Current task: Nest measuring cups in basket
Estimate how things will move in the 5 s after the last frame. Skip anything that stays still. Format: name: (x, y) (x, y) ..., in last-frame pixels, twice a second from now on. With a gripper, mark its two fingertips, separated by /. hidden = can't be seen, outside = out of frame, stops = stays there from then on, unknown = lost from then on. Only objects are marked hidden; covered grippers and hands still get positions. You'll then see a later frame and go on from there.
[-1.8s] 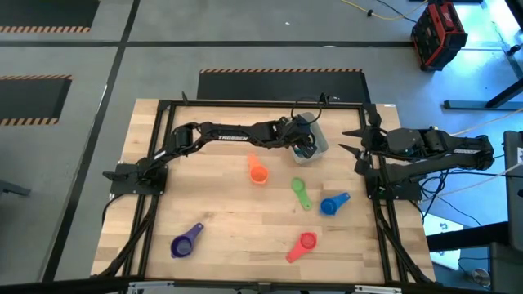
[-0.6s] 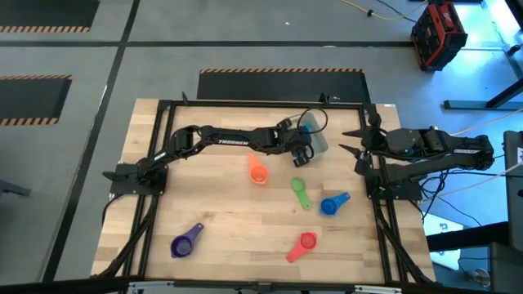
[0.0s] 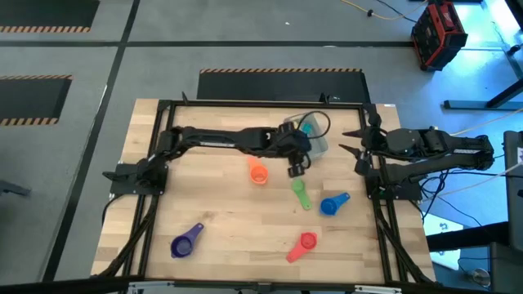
purple measuring cup: (186, 242) (186, 242) (186, 242) hidden hidden hidden (186, 242) (186, 242) (186, 241) (197, 236) (226, 212)
robot's left gripper: (303, 146)/(304, 154) (270, 173)/(271, 181) (245, 204)/(247, 213) (213, 216)/(218, 224) (179, 234)/(183, 241) (173, 237)/(177, 245) (175, 234)/(179, 240) (176, 234)/(180, 239) (175, 238)/(179, 242) (185, 238)/(185, 239) (225, 217)/(225, 217)

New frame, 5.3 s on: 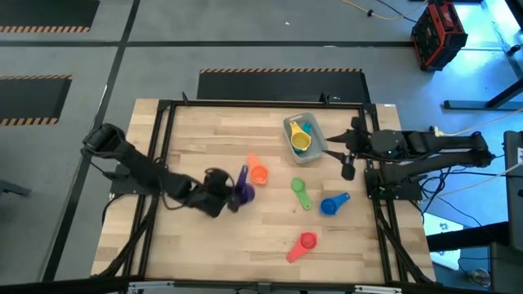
purple measuring cup: (244, 188) (249, 144) (253, 131) (254, 131) (254, 131) (255, 130) (257, 129) (258, 128) (258, 126) (257, 122) (257, 122)
robot's left gripper: (241, 186)/(241, 186) (246, 143)/(246, 143) (248, 130)/(248, 130) (251, 130)/(251, 130) (251, 130)/(251, 130) (253, 131)/(253, 131) (253, 130)/(253, 130) (256, 130)/(256, 130) (256, 128)/(256, 128) (255, 123)/(255, 123) (255, 123)/(255, 123)
robot's right gripper: (324, 151)/(326, 140) (296, 148)/(299, 138) (271, 150)/(274, 139) (260, 144)/(264, 133) (258, 139)/(264, 129) (260, 135)/(265, 128) (262, 135)/(267, 127) (264, 132)/(270, 124) stops

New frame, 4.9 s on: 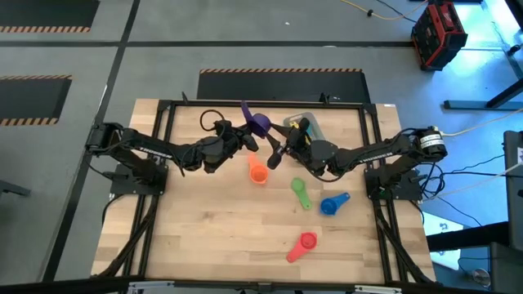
purple measuring cup: (257, 122) (257, 121) (260, 128) (262, 138) (262, 140) (262, 139) (262, 139) (262, 138) (276, 128) (300, 123) (302, 134)
robot's left gripper: (255, 124)/(255, 124) (256, 123)/(256, 123) (257, 127)/(257, 127) (259, 137)/(259, 137) (259, 137)/(259, 137) (259, 139)/(259, 139) (259, 139)/(259, 139) (257, 138)/(259, 139) (259, 141)/(263, 144) stops
robot's right gripper: (264, 129)/(270, 122) (263, 128)/(269, 121) (268, 128)/(273, 120) (262, 127)/(264, 120) (258, 135)/(259, 128) (255, 134)/(256, 128) (255, 131)/(256, 129) (256, 130)/(256, 130) (272, 119)/(272, 119) (294, 117)/(294, 117) (292, 128)/(292, 128)

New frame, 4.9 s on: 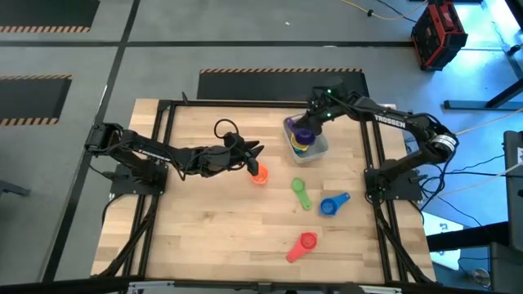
robot's left gripper: (260, 142)/(264, 146) (260, 142)/(264, 146) (260, 142)/(264, 146) (260, 142)/(264, 146) (260, 142)/(264, 146) (260, 142)/(264, 146) (260, 142)/(264, 146) (263, 139)/(267, 144) (277, 133)/(279, 139) (255, 150)/(259, 154) (248, 165)/(252, 168)
robot's right gripper: (293, 126)/(293, 126) (293, 127)/(293, 127) (295, 127)/(295, 127) (295, 126)/(295, 125) (294, 126)/(295, 125) (295, 122)/(297, 121) (300, 105)/(301, 103) (296, 127)/(295, 122) (297, 158)/(296, 152) (307, 166)/(307, 160) (306, 168)/(306, 162)

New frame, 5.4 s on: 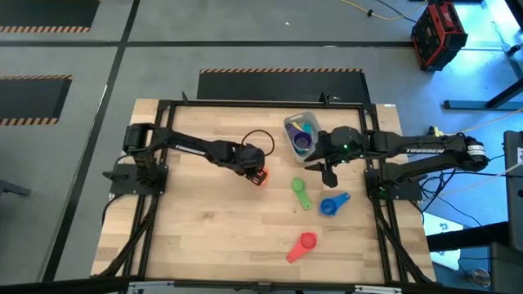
orange measuring cup: (257, 171) (257, 171) (260, 170) (265, 169) (278, 153) (285, 145) (289, 140) (289, 140) (289, 140) (294, 138) (299, 137)
robot's left gripper: (250, 170)/(255, 173) (250, 171)/(254, 174) (254, 172)/(255, 172) (260, 167)/(261, 167) (273, 153)/(273, 154) (284, 140)/(284, 140) (285, 141)/(285, 141) stops
robot's right gripper: (305, 169)/(305, 162) (303, 169)/(303, 162) (304, 169)/(303, 162) (303, 161)/(304, 155) (299, 147)/(301, 141) (298, 145)/(300, 140) (291, 141)/(295, 136) (292, 143)/(295, 137) (294, 141)/(295, 139) (295, 142)/(295, 141) (304, 135)/(304, 135)

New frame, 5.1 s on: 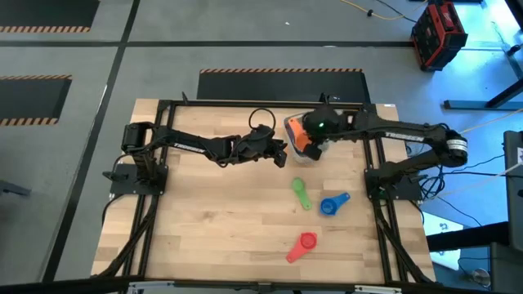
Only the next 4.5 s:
robot's right gripper: (306, 133)/(306, 133) (310, 127)/(310, 127) (305, 128)/(305, 128) (303, 133)/(303, 132) (303, 136)/(303, 132) (305, 136)/(308, 126) (314, 143)/(318, 133) (322, 187)/(328, 179) (327, 216)/(332, 208) (341, 226)/(346, 217)

